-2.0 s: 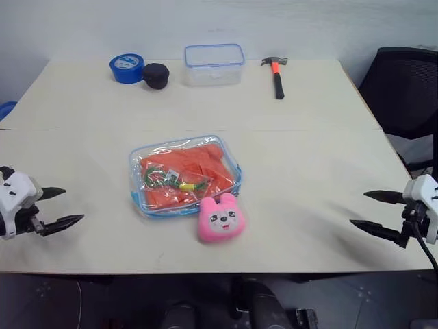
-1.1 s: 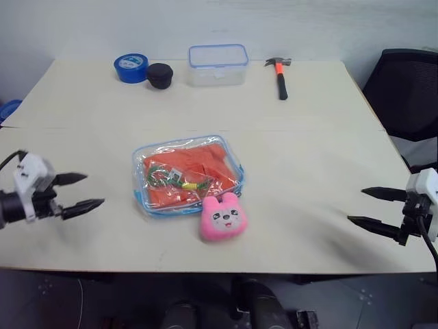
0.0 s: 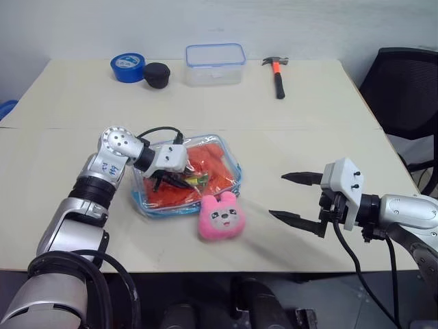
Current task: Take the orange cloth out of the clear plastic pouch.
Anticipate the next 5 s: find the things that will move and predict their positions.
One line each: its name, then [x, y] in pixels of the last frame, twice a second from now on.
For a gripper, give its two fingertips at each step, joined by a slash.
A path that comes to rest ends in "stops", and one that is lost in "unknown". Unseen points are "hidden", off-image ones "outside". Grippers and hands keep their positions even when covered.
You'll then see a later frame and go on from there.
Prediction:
green and yellow cord in clear wrapper: [177, 180] [122, 178] [59, 197] [42, 201] stops
left gripper: [194, 180]/[193, 188] [139, 173]/[139, 180] [80, 186]/[79, 190] [120, 156]/[126, 177] [166, 187]/[169, 206] [172, 205]/[171, 210] [162, 202]/[161, 206] [169, 201]/[168, 210] [166, 175]/[165, 209] [191, 195]/[187, 223] [216, 215]/[209, 236]
right gripper: [281, 176]/[268, 210] [270, 175]/[262, 212] [258, 174]/[254, 211] [259, 178]/[256, 217] [268, 179]/[262, 218] [271, 180]/[263, 219] [271, 185]/[266, 225] [270, 186]/[264, 227] [270, 186]/[266, 228] [269, 186]/[263, 226] [268, 186]/[261, 225]

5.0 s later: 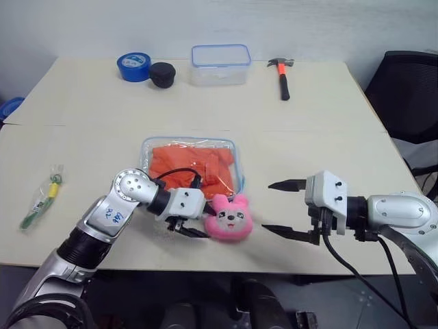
clear plastic pouch with blue trim: [190, 174] [189, 174] [185, 172] [183, 171] [197, 168] [219, 167] [219, 169] [220, 169] [220, 169] [225, 170] [233, 161]
orange cloth: [191, 173] [190, 172] [187, 172] [185, 171] [198, 168] [219, 168] [220, 169] [220, 170] [220, 170] [226, 171] [233, 164]
pink plush charm: [229, 219] [224, 220] [214, 221] [209, 218] [176, 208] [135, 197] [141, 197] [144, 197] [144, 197] [146, 197] [159, 202]
left gripper: [216, 215]/[209, 236] [208, 223]/[207, 227] [197, 222]/[196, 226] [192, 220]/[191, 225] [158, 206]/[157, 210] [110, 186]/[112, 193] [107, 175]/[115, 190] [133, 168]/[137, 195] [194, 184]/[188, 208] [198, 193]/[197, 196] [214, 170]/[214, 173]
right gripper: [268, 186]/[261, 225] [261, 182]/[257, 212] [241, 184]/[240, 196] [232, 184]/[233, 188] [245, 185]/[245, 188] [267, 186]/[266, 196] [275, 174]/[270, 203] [284, 175]/[277, 214] [285, 182]/[274, 219] [287, 187]/[274, 223] [281, 194]/[272, 223]

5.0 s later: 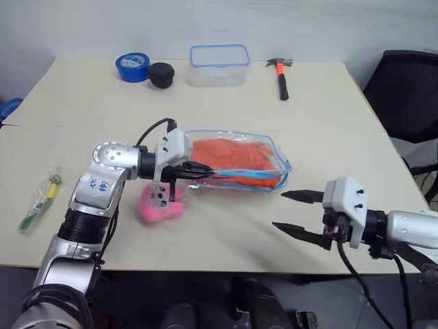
clear plastic pouch with blue trim: [233, 161] [234, 162] [234, 161] [233, 160] [233, 161] [233, 161] [235, 162] [236, 162] [237, 163] [239, 162] [242, 157]
orange cloth: [233, 164] [235, 164] [235, 164] [234, 163] [234, 164] [234, 164] [235, 166] [236, 165] [234, 164] [238, 163] [255, 173]
pink plush charm: [159, 202] [164, 204] [165, 204] [165, 204] [164, 205] [164, 205] [166, 204] [169, 204] [171, 204] [177, 203] [187, 201]
left gripper: [214, 170]/[214, 173] [218, 174]/[217, 177] [220, 173]/[219, 177] [218, 173]/[217, 176] [220, 175]/[219, 180] [221, 175]/[220, 179] [222, 175]/[221, 179] [227, 176]/[225, 180] [228, 176]/[227, 180] [231, 171]/[230, 175] [231, 151]/[230, 155]
right gripper: [281, 194]/[272, 223] [254, 187]/[252, 193] [252, 178]/[247, 185] [262, 173]/[252, 187] [259, 173]/[255, 181] [257, 178]/[257, 183] [264, 162]/[250, 191] [260, 165]/[244, 190] [247, 165]/[236, 184] [239, 168]/[235, 178] [257, 188]/[258, 191]

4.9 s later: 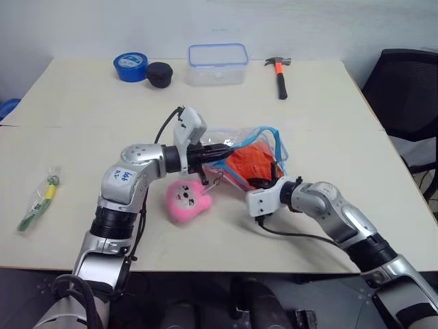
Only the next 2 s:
clear plastic pouch with blue trim: [242, 157] [239, 158] [232, 169] [228, 173] [229, 171]
orange cloth: [247, 164] [285, 210] [321, 198] [335, 180] [335, 181]
pink plush charm: [187, 201] [186, 201] [180, 214] stops
left gripper: [233, 147]/[233, 151] [221, 164]/[220, 167] [211, 189]/[210, 193] [181, 188]/[185, 207] [138, 175]/[146, 202]
right gripper: [248, 180]/[248, 183] [295, 219]/[296, 222] [329, 206]/[328, 209] [363, 185]/[347, 202] [400, 195]/[376, 219]

